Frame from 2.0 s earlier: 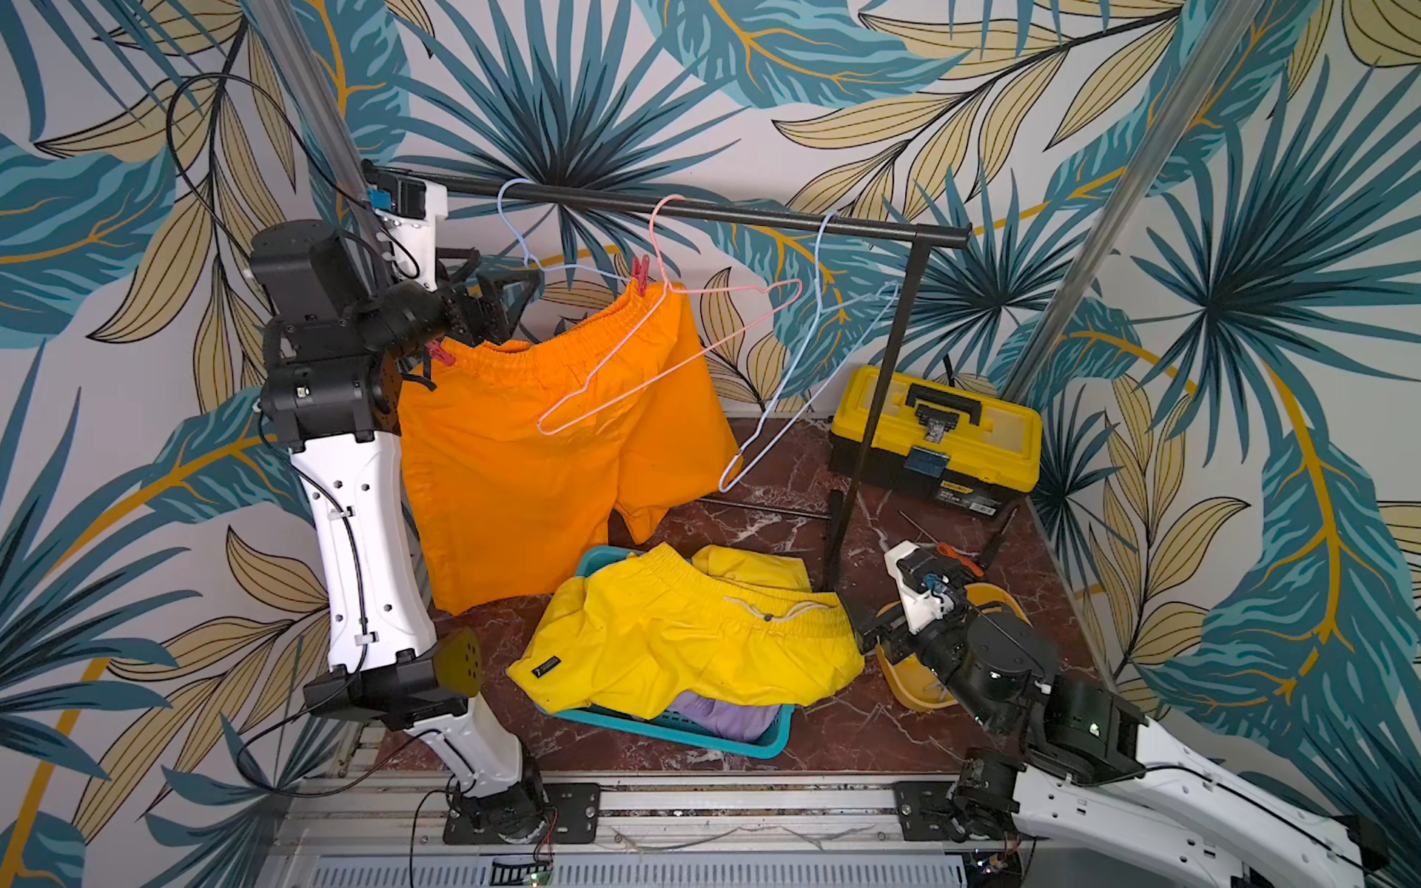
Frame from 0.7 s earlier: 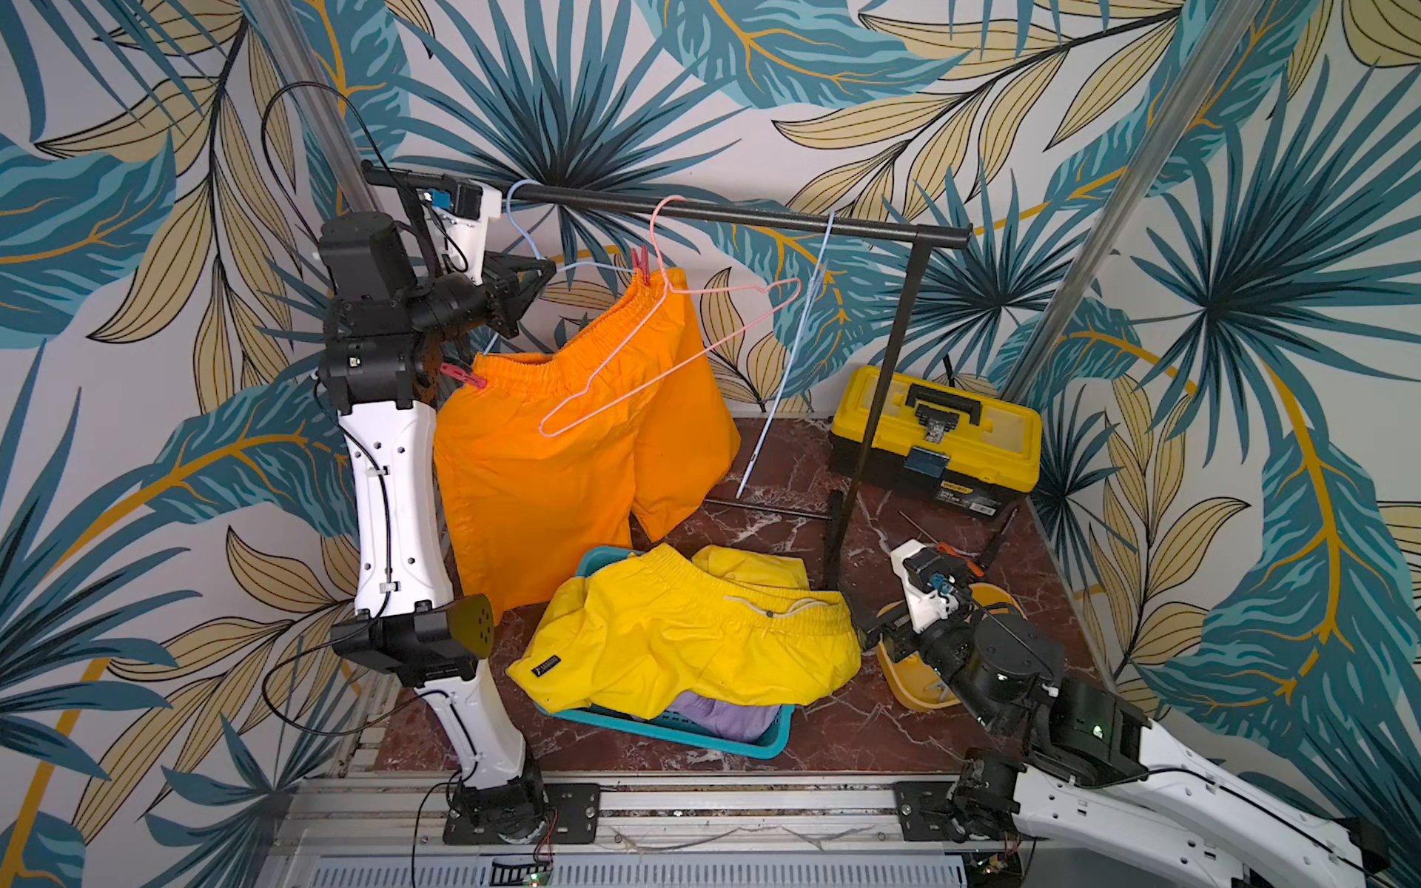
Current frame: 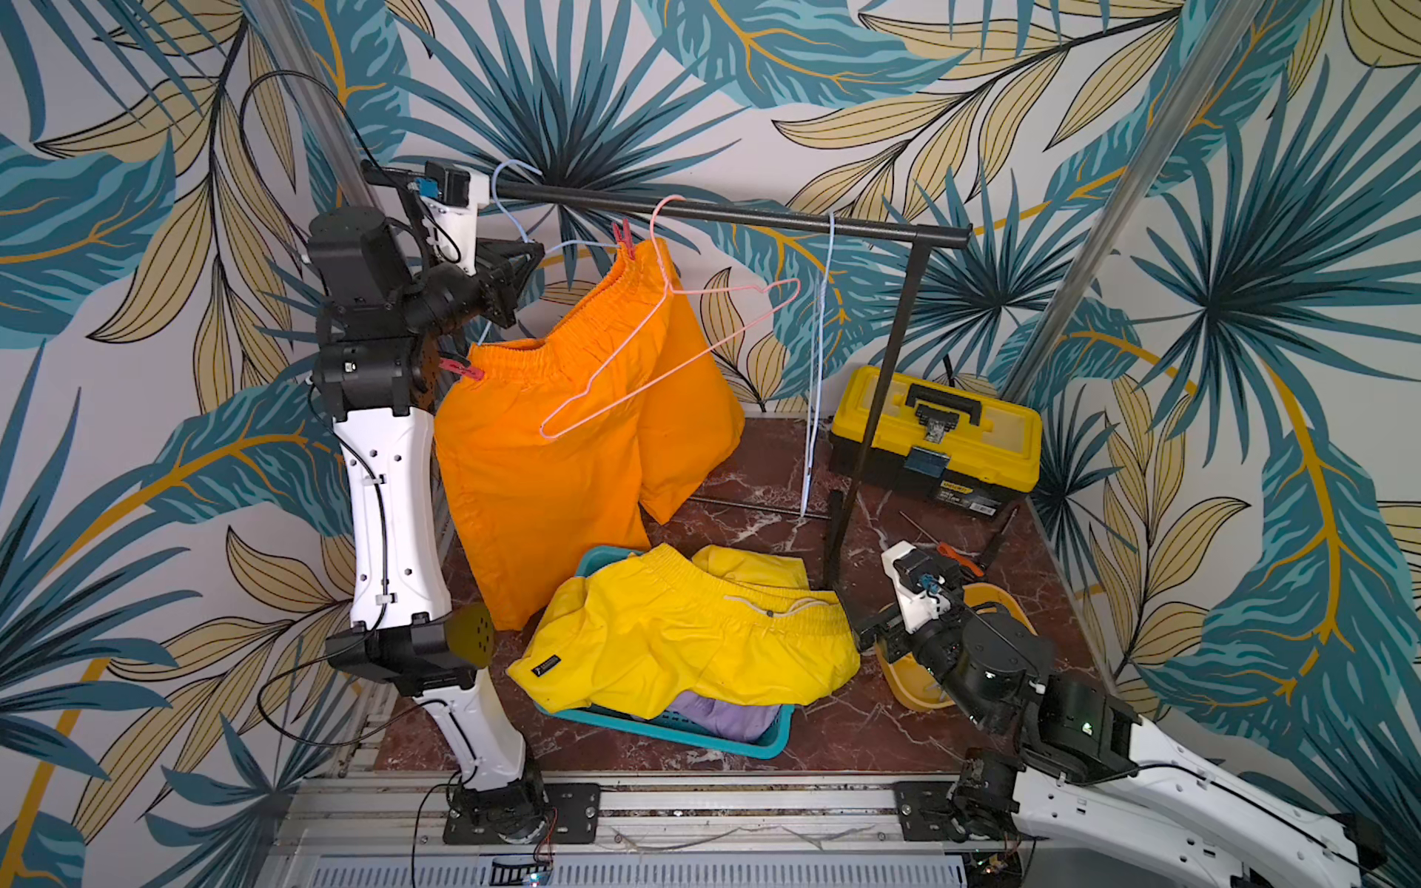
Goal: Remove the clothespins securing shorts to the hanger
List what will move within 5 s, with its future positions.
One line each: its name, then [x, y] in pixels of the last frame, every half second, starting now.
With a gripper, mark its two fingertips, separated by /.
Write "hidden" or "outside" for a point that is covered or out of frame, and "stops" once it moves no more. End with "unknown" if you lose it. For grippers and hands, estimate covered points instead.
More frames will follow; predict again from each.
orange shorts: [577, 428] [545, 431] [500, 460] [465, 481] [515, 500] [556, 560] [582, 598] [599, 621] [611, 634] [621, 634] [627, 635]
light blue wire hanger: [540, 275] [495, 280] [443, 318] [402, 371] [441, 415] [494, 490] [545, 526] [596, 537] [636, 546] [664, 554] [680, 563]
red clothespin: [624, 240] [568, 222] [493, 229] [451, 234] [533, 267] [590, 360] [646, 435] [700, 497] [741, 541] [760, 559] [773, 577]
red clothespin: [462, 371] [420, 400] [377, 467] [355, 551] [364, 597] [405, 651] [445, 651] [483, 616] [517, 591] [547, 580] [565, 576]
robot's left gripper: [539, 245]/[542, 246] [488, 221]/[492, 223] [418, 288]/[423, 290] [364, 311]/[370, 312] [411, 352]/[417, 355] [455, 453]/[460, 455] [560, 499]/[563, 501] [619, 527]/[620, 529] [644, 523]/[646, 525] [679, 527]/[681, 529] [697, 540]/[698, 543]
robot's right gripper: [837, 585]/[898, 545] [837, 585]/[898, 545] [828, 589]/[888, 547] [819, 593]/[876, 550] [825, 593]/[883, 549] [822, 594]/[879, 550] [817, 585]/[875, 539] [814, 552]/[871, 515] [777, 550]/[811, 519] [780, 554]/[798, 522] [785, 560]/[796, 523]

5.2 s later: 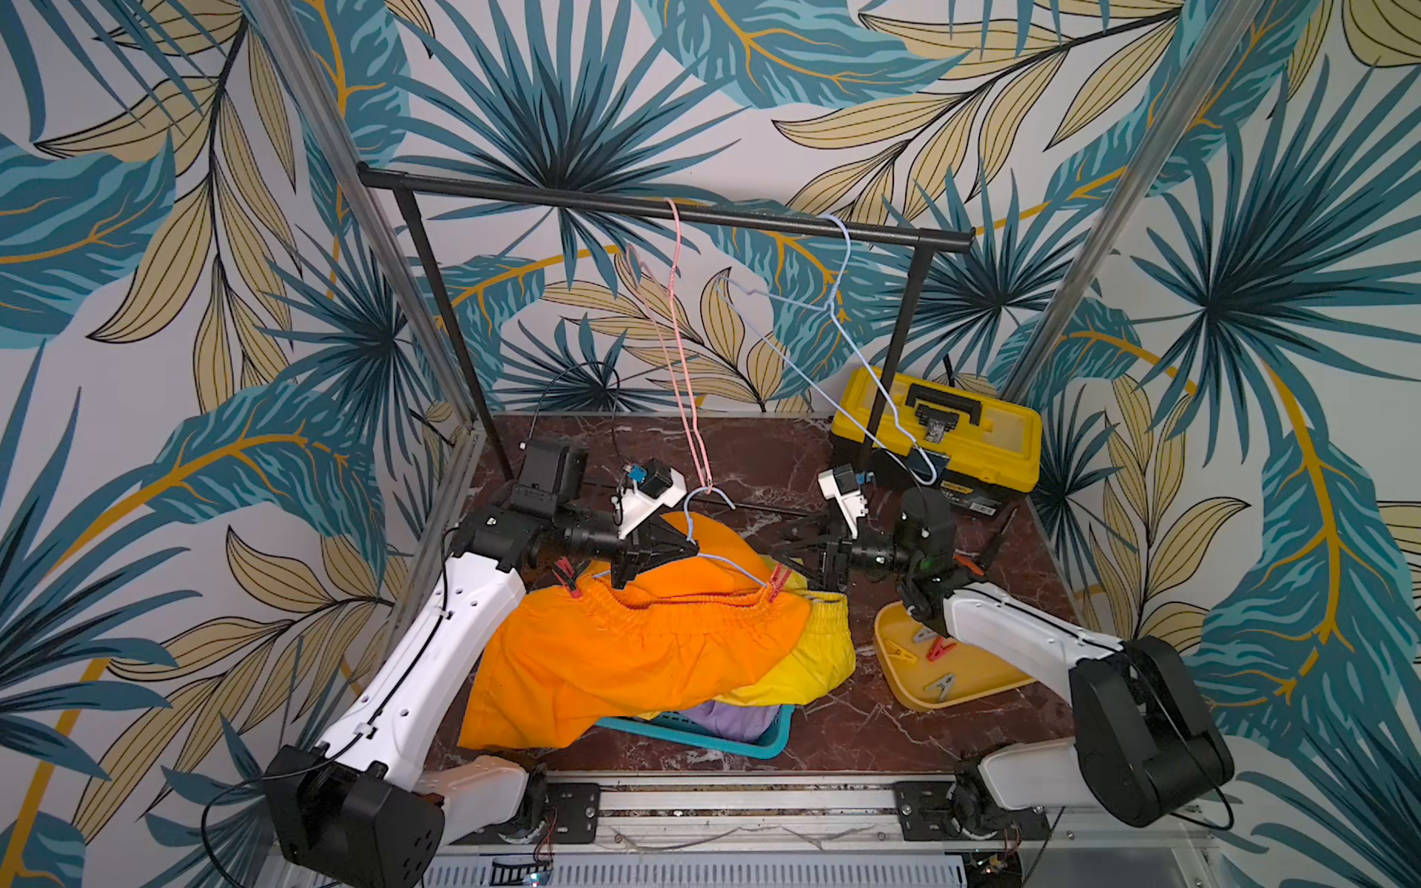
pale blue wire hanger: [837, 355] [834, 357] [832, 359] [827, 362] [822, 366] [820, 366] [809, 366] [804, 363] stops
robot's right gripper: [772, 552]/[777, 528] [781, 570]/[780, 544] [787, 585]/[783, 564] [793, 587]/[788, 572] [796, 600]/[793, 585] [791, 607]/[790, 595] [794, 599]/[794, 593] [800, 593]/[800, 587] [790, 590]/[790, 583] stops

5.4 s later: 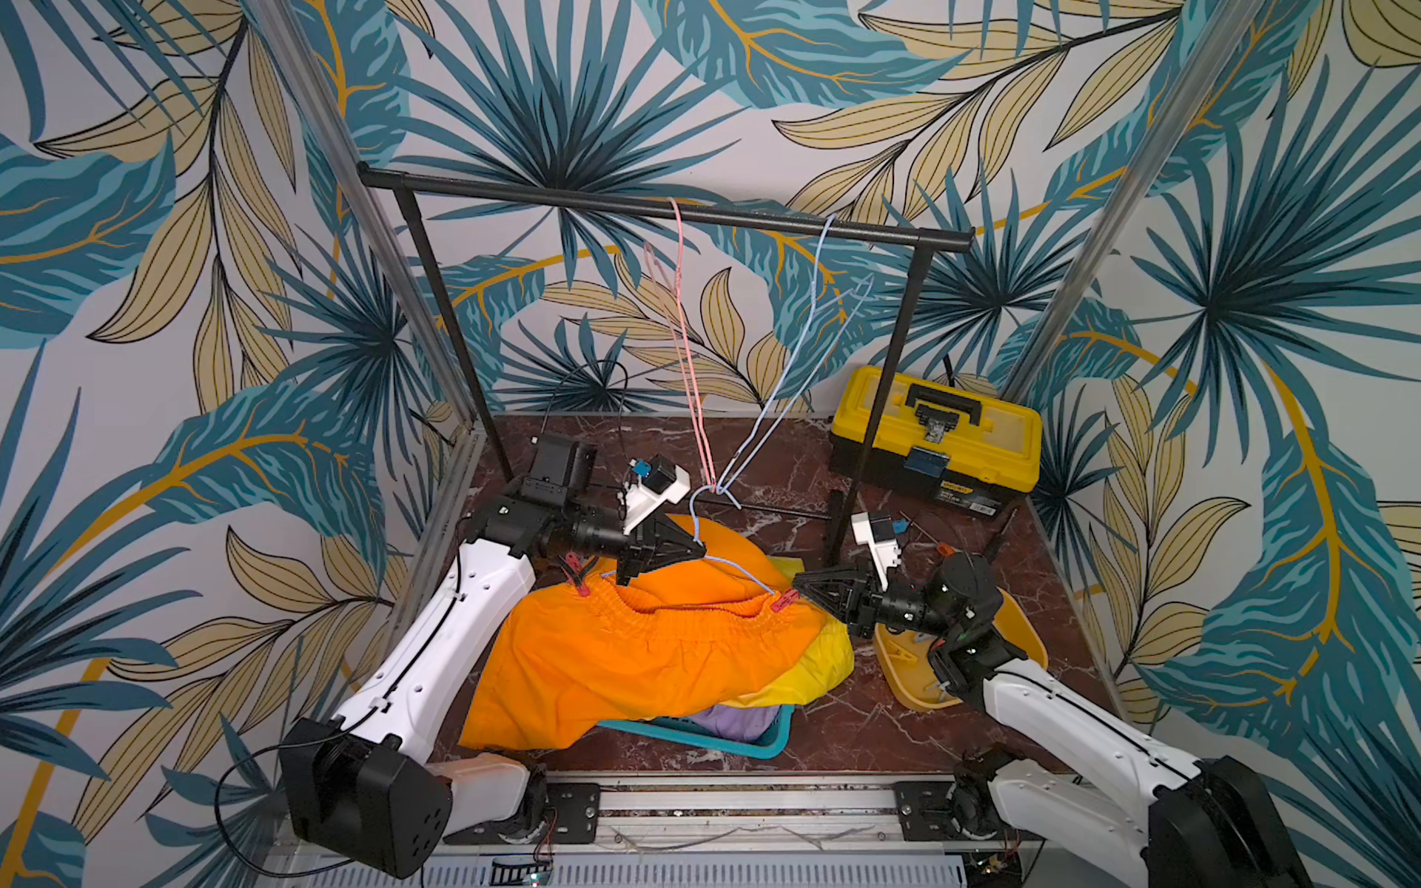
red clothespin: [786, 595] [804, 586] [826, 569] [898, 617] [923, 651] [919, 650] [915, 644] [915, 644] hidden hidden hidden
pink wire hanger: [684, 349] [686, 349] [684, 349] [684, 349] [685, 349] [686, 349] [687, 349] [692, 353] [700, 357] [708, 360] [720, 365]
robot's left gripper: [703, 548]/[703, 550] [704, 547]/[704, 549] [703, 549]/[704, 551] [701, 548]/[702, 550] [703, 550]/[704, 553] [704, 552]/[705, 554] [706, 553]/[706, 555] [712, 558]/[712, 561] [716, 562]/[716, 565] [719, 564]/[720, 569] [680, 531]/[708, 596]
robot's right gripper: [795, 580]/[795, 579] [813, 570]/[813, 569] [839, 551]/[840, 550] [932, 595]/[933, 595] [945, 631]/[947, 632] [923, 624]/[956, 636] [910, 582]/[948, 592] [765, 591]/[783, 568] [724, 586]/[737, 559] [718, 574]/[718, 574] [726, 580]/[726, 580]

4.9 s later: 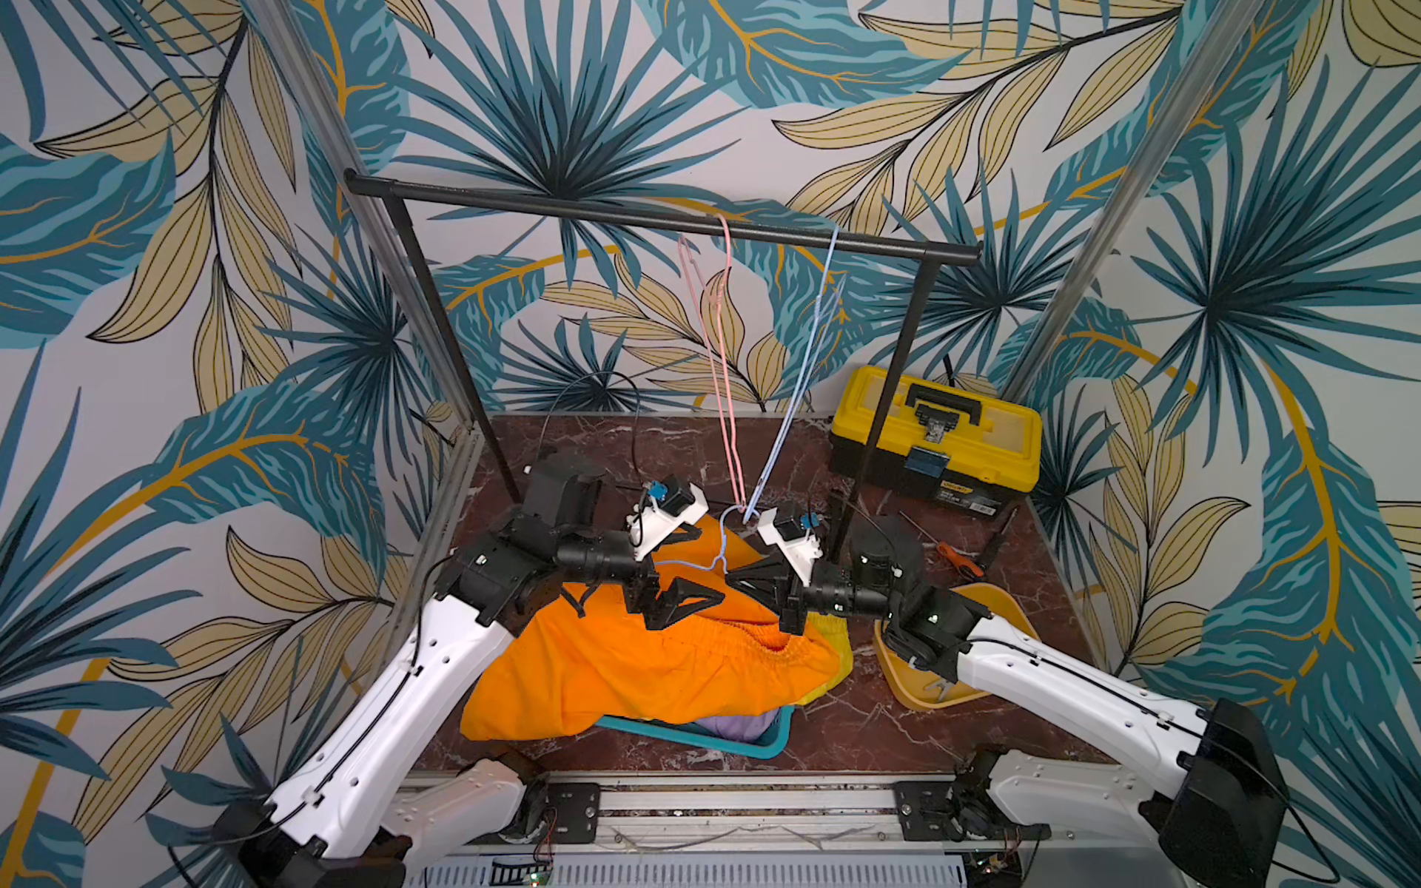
light blue wire hanger: [708, 577] [721, 592] [738, 599] [750, 599] [756, 604] [759, 606] [758, 605] [752, 600] [741, 591] [729, 583] [719, 574]
red clothespin: hidden [612, 583] [619, 591] [625, 582] [629, 608] [634, 611] [636, 617] [635, 612] [630, 594] [625, 577] [619, 563]
pink wire hanger: [715, 362] [744, 374] [777, 379] [770, 377] [789, 378] [801, 380] [804, 378] [801, 374] stops
pale blue wire hanger: [799, 371] [815, 386] [816, 384] [822, 382] [827, 382] [830, 382] [823, 380] stops
robot's left gripper: [701, 536]/[722, 597] [603, 529]/[655, 582] [594, 535]/[636, 567] [615, 558]/[639, 585] [629, 567]/[640, 581] [636, 579]/[640, 585] [635, 579]/[649, 605] [645, 591]/[647, 597] [643, 591]/[646, 596] [630, 554]/[633, 557] [608, 525]/[612, 528]
robot's right gripper: [726, 578]/[726, 577] [744, 588]/[744, 587] [753, 595]/[753, 594] [762, 590]/[762, 589] [766, 598]/[766, 597] [769, 599]/[768, 598] [771, 597]/[771, 595] [769, 596]/[769, 595] [767, 593]/[767, 592] [746, 581]/[746, 580] [720, 572]/[720, 571]

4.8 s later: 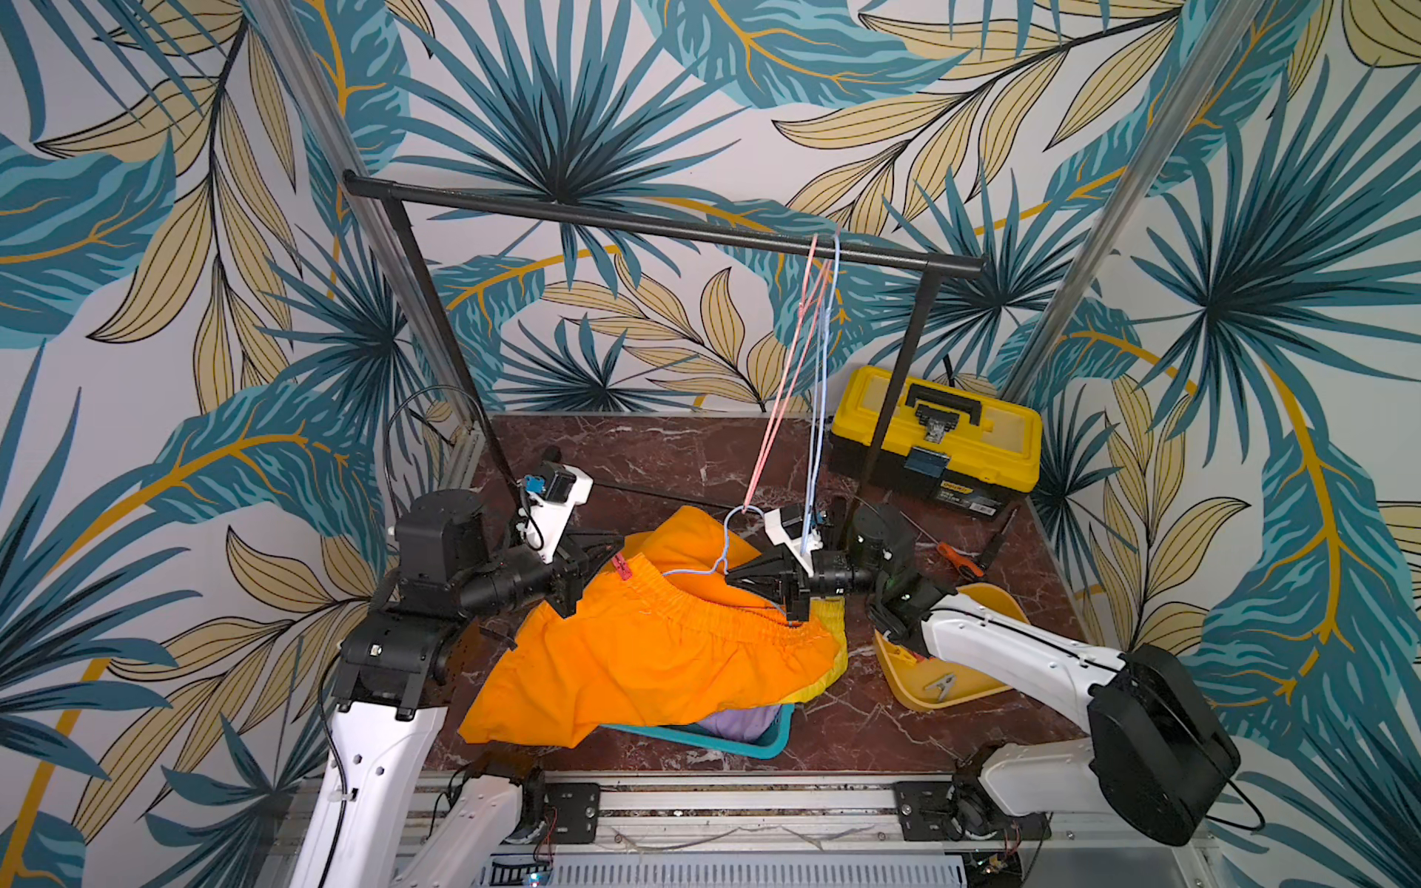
light blue wire hanger: [722, 577] [716, 568] [710, 559] [702, 544] [693, 528] [691, 533] stops
red clothespin: [622, 566] [614, 557] [606, 548] [607, 552] [608, 555] [621, 564] [634, 572] [709, 592] [852, 628] [896, 656] hidden
pale blue wire hanger: [819, 382] [815, 380] [810, 377] [797, 373] [784, 369] [789, 368] [794, 367] [801, 368] [797, 368] [807, 361] [803, 358]
robot's left gripper: [618, 536]/[622, 539] [603, 517]/[607, 520] [601, 522]/[605, 524] [604, 530]/[608, 533] [605, 530]/[609, 532] [605, 530]/[609, 533] [605, 531]/[609, 534] [694, 570]/[696, 574] [868, 603]/[870, 608] [936, 625]/[939, 630] [956, 627]/[959, 631]
robot's right gripper: [726, 578]/[726, 577] [717, 563]/[717, 563] [719, 558]/[719, 557] [717, 539]/[717, 538] [699, 519]/[699, 518] [692, 537]/[699, 505] [737, 555]/[764, 498] [846, 530]/[903, 506] [965, 527]/[1036, 537] [998, 541]/[1071, 559] [1019, 555]/[1091, 576]

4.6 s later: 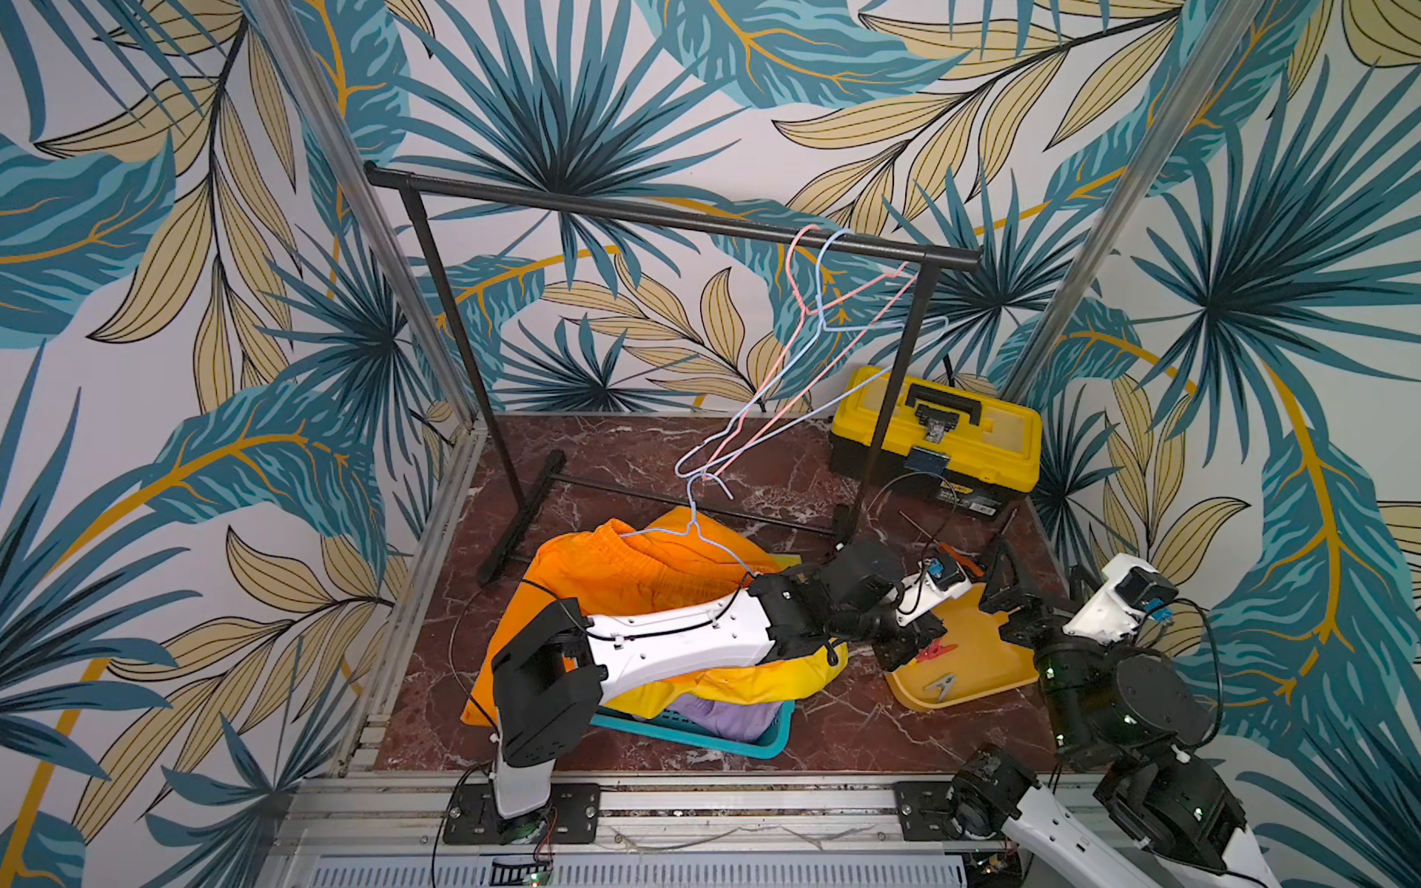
red clothespin: [901, 662] hidden hidden hidden hidden hidden hidden hidden [930, 633] stops
robot's left gripper: [942, 628]/[944, 632] [960, 626]/[963, 631] [947, 628]/[952, 636] [950, 614]/[964, 635] [946, 606]/[979, 664] [960, 615]/[993, 688] [963, 606]/[995, 693] [895, 580]/[932, 675] [670, 498]/[739, 574] [550, 473]/[631, 494] [572, 491]/[636, 494]
robot's right gripper: [1002, 545]/[1074, 564] [1025, 557]/[1096, 579] [1022, 562]/[1094, 584] [1025, 565]/[1096, 586] [1026, 563]/[1097, 585] [1027, 558]/[1094, 578] [1014, 554]/[1086, 575] [960, 537]/[1035, 548] [878, 524]/[946, 518] [849, 521]/[911, 513] [860, 517]/[920, 510]

